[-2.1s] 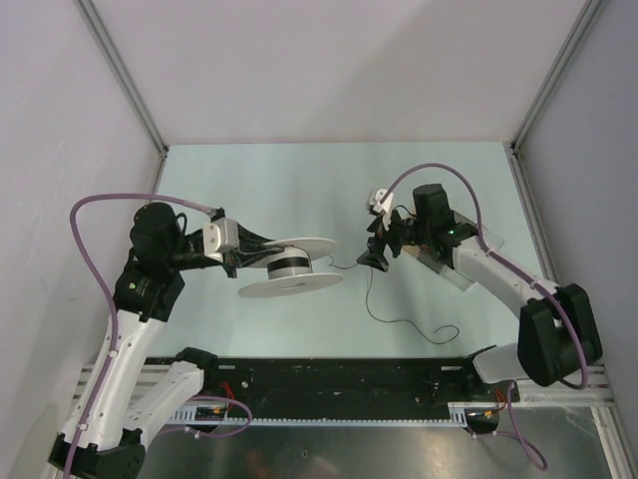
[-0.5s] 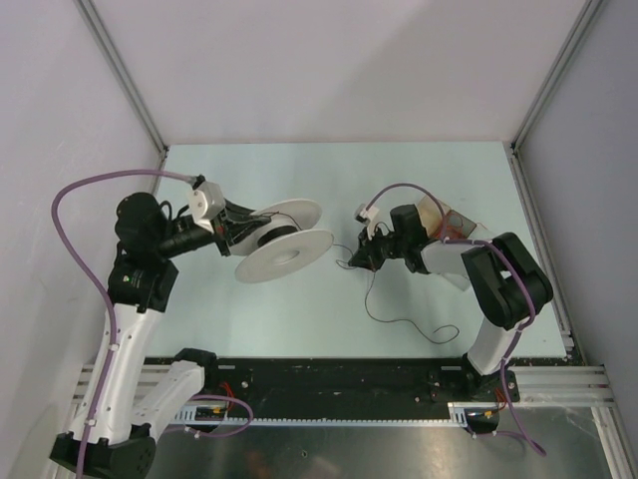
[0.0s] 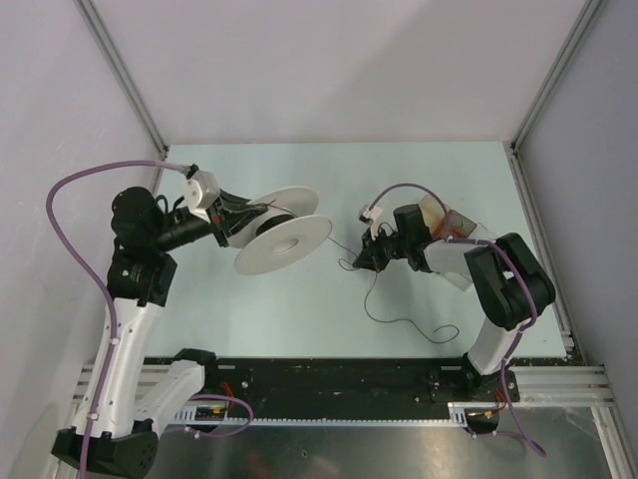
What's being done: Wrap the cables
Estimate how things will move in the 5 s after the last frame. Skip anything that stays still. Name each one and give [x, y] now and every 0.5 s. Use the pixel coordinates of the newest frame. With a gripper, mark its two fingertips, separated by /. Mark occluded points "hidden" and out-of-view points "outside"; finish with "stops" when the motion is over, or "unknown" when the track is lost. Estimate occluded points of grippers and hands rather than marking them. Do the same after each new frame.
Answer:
white perforated spool: [279, 231] [279, 224] [267, 193] [270, 195] [283, 228] [293, 242] [291, 217] [288, 193] [286, 174] stops
thin dark cable: [368, 290] [368, 289] [366, 290] [352, 286] [341, 277] [344, 266] [339, 271] [344, 264] [348, 256] [343, 258] [340, 259]
robot's left gripper: [266, 204]/[266, 204] [265, 199]/[265, 199] [242, 168]/[242, 168] [243, 177]/[243, 177] [266, 210]/[266, 210] [287, 223]/[287, 223] [278, 190]/[278, 190] [270, 163]/[270, 163] [258, 142]/[258, 142] stops
robot's right gripper: [354, 263]/[354, 263] [355, 264]/[355, 264] [346, 248]/[346, 248] [322, 258]/[322, 258] [318, 226]/[318, 226] [329, 196]/[329, 196] [347, 209]/[354, 193] [348, 225]/[366, 201] [352, 252]/[365, 226] [327, 281]/[329, 251] [353, 249]/[364, 220]

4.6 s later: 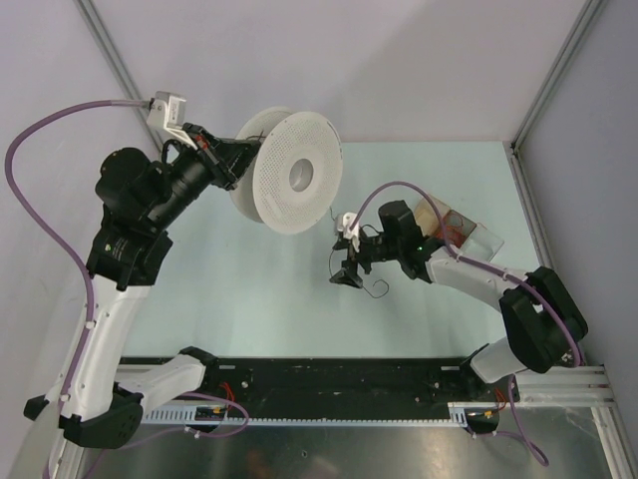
white perforated spool: [286, 170] [285, 171] [282, 168] [261, 159] [270, 202] [299, 240] [307, 238] [300, 190] [293, 152] [278, 130] [280, 128]
thin dark cable: [341, 259] [340, 258] [337, 256] [314, 261] [309, 249] [306, 204] [339, 183] [360, 188] [338, 176] [338, 172] [324, 172]
robot's left gripper: [258, 140]/[258, 140] [257, 140]/[257, 140] [254, 139]/[254, 139] [223, 126]/[223, 126] [249, 186]/[249, 186] [295, 219]/[295, 219] [299, 213]/[299, 213] [280, 162]/[280, 162] [262, 124]/[262, 124] [242, 109]/[242, 109] [243, 108]/[243, 108]
robot's right gripper: [330, 279]/[333, 249] [351, 252]/[361, 221] [328, 276]/[328, 269] [317, 297]/[317, 297] [316, 263]/[316, 263] [307, 169]/[307, 169] [354, 144]/[354, 144] [361, 189]/[361, 189] [341, 235]/[349, 205] [344, 197]/[364, 173] [320, 202]/[334, 185]

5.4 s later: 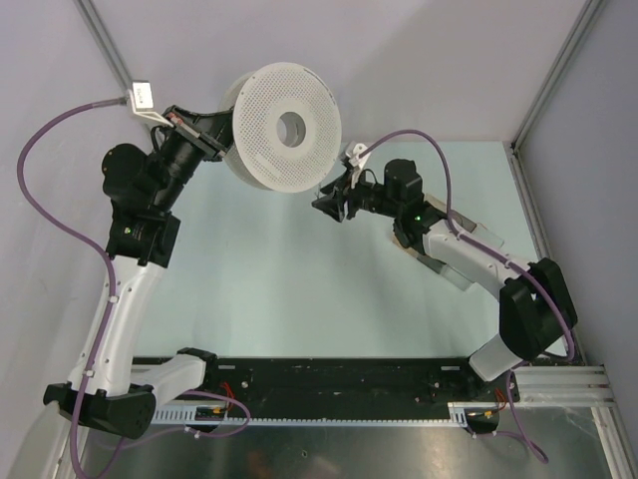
white perforated spool: [280, 128] [278, 125] [280, 133] [290, 140] [300, 147] [301, 149] [303, 149] [303, 150] [301, 148] [294, 148] [292, 189]
thin dark cable: [319, 184] [318, 192] [314, 207] [304, 171] [312, 173] [314, 175] [318, 179] [328, 196] [326, 202] [318, 217] [307, 247]
robot's left gripper: [243, 108]/[243, 108] [240, 107]/[240, 107] [244, 117]/[244, 117] [256, 119]/[256, 119] [265, 122]/[265, 122] [267, 123]/[267, 123] [269, 123]/[269, 123] [269, 123]/[269, 123] [269, 123]/[269, 123] [261, 126]/[261, 126] [270, 173]/[270, 173]
robot's right gripper: [312, 203]/[320, 191] [318, 208]/[318, 208] [322, 234]/[322, 234] [323, 230]/[327, 213] [319, 228]/[324, 205] [316, 232]/[321, 207] [318, 225]/[325, 196] [327, 220]/[334, 197] [330, 216]/[332, 210] [311, 253]/[311, 253] [300, 285]/[300, 285]

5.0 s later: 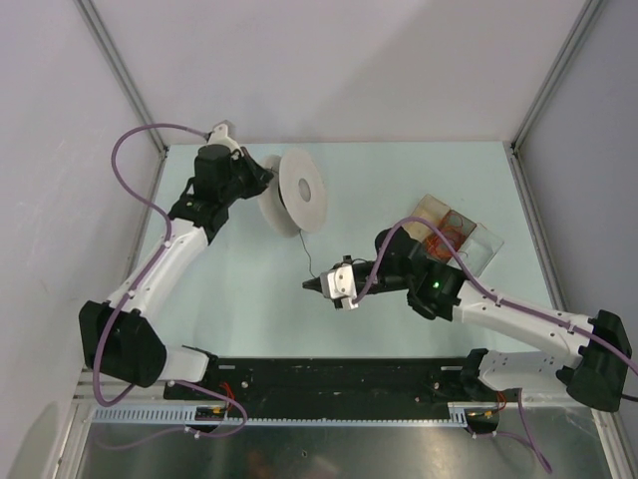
white perforated spool: [292, 193] [305, 205] [322, 249] [316, 256] [309, 230] [304, 191] [295, 170] [298, 173] [302, 173] [299, 180] [294, 183]
thin dark cable: [306, 249] [303, 246] [309, 226] [328, 205] [348, 190] [341, 179] [305, 179] [298, 181] [301, 179] [298, 184] [294, 186]
robot's left gripper: [270, 174]/[270, 174] [288, 184]/[288, 184] [312, 221]/[312, 221] [309, 232]/[309, 232] [291, 202]/[291, 202] [277, 171]/[277, 171] [272, 157]/[272, 157] [275, 165]/[275, 165] [275, 162]/[275, 162] [270, 174]/[270, 174] [265, 179]/[265, 179]
robot's right gripper: [303, 284]/[303, 284] [295, 271]/[295, 271] [288, 207]/[288, 207] [328, 156]/[328, 156] [366, 164]/[366, 164] [362, 166]/[362, 166] [338, 185]/[338, 185] [304, 204]/[304, 204] [285, 201]/[285, 201] [282, 201]/[282, 201] [280, 202]/[280, 202]

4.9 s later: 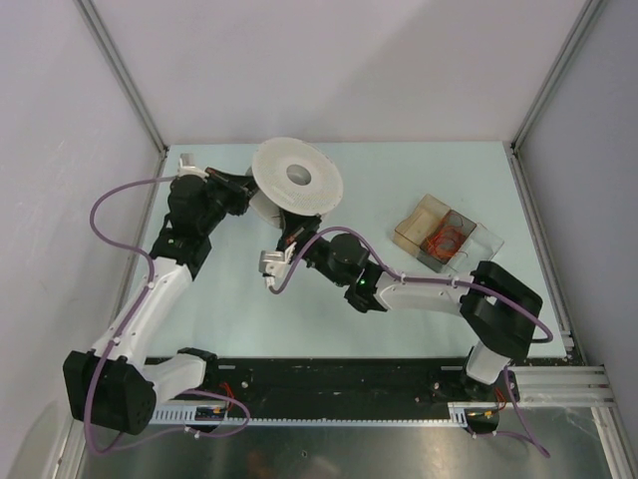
white perforated spool: [294, 183] [293, 184] [296, 183] [307, 179] [308, 167] [310, 161] [322, 154] stops
thin dark cable: [294, 186] [293, 186] [296, 185] [307, 181] [308, 169] [310, 163] [322, 156] stops
robot's left gripper: [265, 178]/[265, 178] [264, 181]/[264, 181] [267, 182]/[267, 182] [284, 181]/[284, 181] [288, 167]/[288, 167] [292, 166]/[292, 166] [314, 190]/[315, 186] [303, 205]/[305, 197] [299, 210]/[303, 202] [288, 211]/[294, 202] [248, 169]/[275, 167]
robot's right gripper: [280, 202]/[280, 202] [280, 201]/[280, 201] [283, 200]/[283, 200] [298, 193]/[298, 193] [300, 176]/[300, 176] [304, 173]/[304, 173] [320, 163]/[320, 163] [324, 169]/[323, 162] [327, 186]/[325, 180] [313, 211]/[311, 200] [332, 154]/[353, 123]

